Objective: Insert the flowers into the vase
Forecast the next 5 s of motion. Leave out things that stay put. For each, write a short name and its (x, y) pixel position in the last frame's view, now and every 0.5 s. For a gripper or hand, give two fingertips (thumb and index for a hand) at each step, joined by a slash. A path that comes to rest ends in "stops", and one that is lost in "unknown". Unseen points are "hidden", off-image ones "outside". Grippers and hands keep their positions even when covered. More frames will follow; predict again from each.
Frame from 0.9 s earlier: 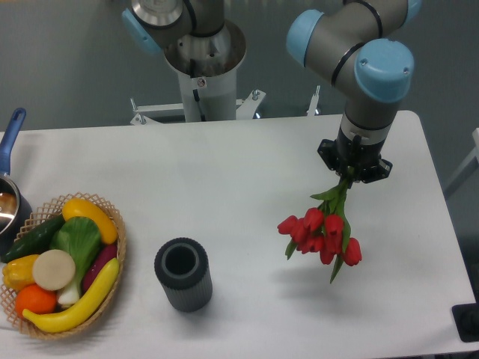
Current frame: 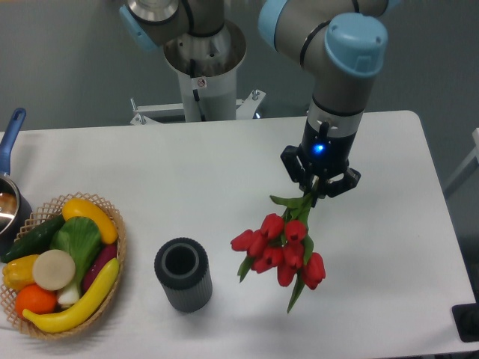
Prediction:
red tulip bouquet: (283, 246) (263, 254) (244, 261) (217, 263) (177, 258) (139, 251) (129, 252) (118, 252) (113, 254) (111, 257) (117, 257)
gripper: (310, 198)/(310, 198) (296, 229)/(296, 229) (275, 237)/(275, 237) (231, 250)/(231, 250) (209, 251)/(209, 251) (164, 250)/(164, 250) (155, 253)/(155, 253) (151, 255)/(151, 255) (146, 256)/(146, 256) (143, 260)/(143, 260) (150, 262)/(150, 262)

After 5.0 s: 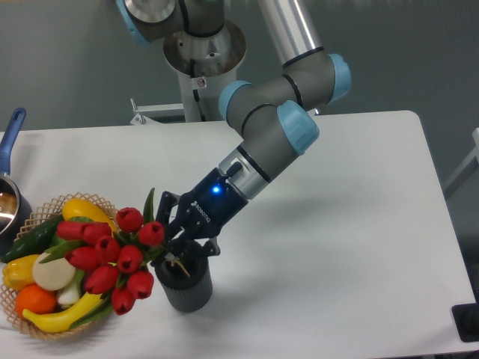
red tulip bouquet: (117, 257) (135, 255) (139, 254) (151, 258) (156, 259) (156, 259) (161, 256) (168, 187) (171, 167) (171, 162) (171, 162)
dark grey ribbed vase: (183, 274) (187, 274) (189, 273) (191, 276) (192, 277) (192, 277) (194, 274) (196, 215) (197, 197) (198, 193) (198, 193)
human hand: outside outside outside outside outside outside (208, 298)/(171, 271) (212, 234)/(172, 211) (204, 250)/(172, 218) outside outside
gripper: (150, 262)/(150, 262) (167, 261)/(165, 258) (170, 260)/(163, 251) (179, 265)/(158, 239) (188, 258)/(161, 226) (231, 243)/(193, 209) (279, 226)/(236, 197) (332, 194)/(283, 173) (367, 181)/(317, 170) (396, 163)/(348, 161) (398, 155)/(354, 150)

